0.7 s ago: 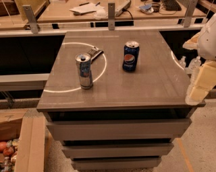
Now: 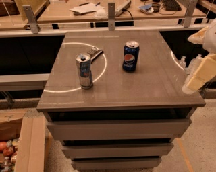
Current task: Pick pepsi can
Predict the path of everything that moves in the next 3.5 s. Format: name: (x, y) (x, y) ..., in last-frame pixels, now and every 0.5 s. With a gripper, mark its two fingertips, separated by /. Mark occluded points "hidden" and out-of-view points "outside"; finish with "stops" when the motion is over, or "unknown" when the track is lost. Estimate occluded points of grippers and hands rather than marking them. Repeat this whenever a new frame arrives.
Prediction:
robot gripper: (185, 91)/(189, 39) (177, 82)/(185, 40) (169, 73)/(181, 41) (157, 70)/(164, 41) (147, 68)/(149, 41) (138, 68)/(137, 40) (128, 64)/(126, 43) (128, 59)/(129, 44)

